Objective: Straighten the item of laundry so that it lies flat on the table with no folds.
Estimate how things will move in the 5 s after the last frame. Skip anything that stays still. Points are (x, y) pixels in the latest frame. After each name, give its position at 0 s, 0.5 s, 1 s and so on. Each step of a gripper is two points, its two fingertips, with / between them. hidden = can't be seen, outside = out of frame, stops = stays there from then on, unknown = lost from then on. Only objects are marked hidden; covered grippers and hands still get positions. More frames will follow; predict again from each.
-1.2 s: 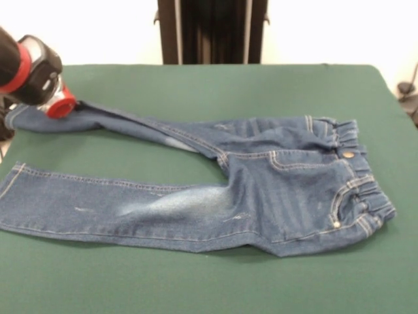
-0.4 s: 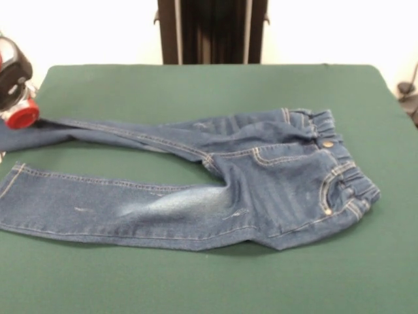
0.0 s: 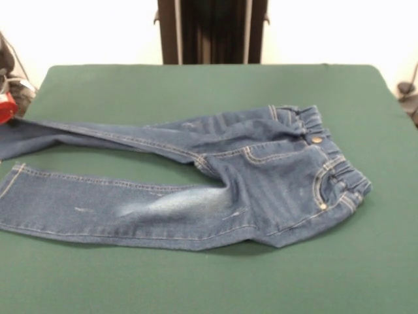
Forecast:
blue jeans: (191, 181) (175, 173) (169, 169) (169, 170) (170, 172) (170, 173) (170, 174) (171, 175) (172, 177) (171, 177) (168, 176)
robot gripper: (18, 119)/(14, 123) outside outside outside (5, 92)/(2, 96) (10, 98)/(7, 102) outside outside outside (2, 163)/(0, 166) (7, 164)/(4, 168)

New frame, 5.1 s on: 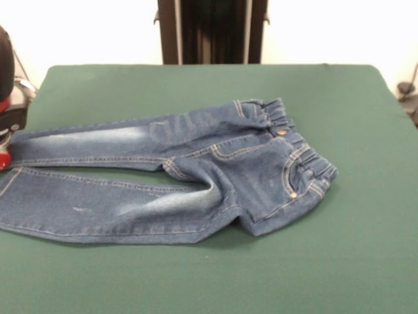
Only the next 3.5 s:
robot gripper: (8, 164)/(4, 168) (6, 164)/(2, 168) (9, 165)/(2, 170) (10, 164)/(2, 171) (8, 160)/(0, 169) outside (7, 126)/(0, 132) (8, 127)/(0, 134)

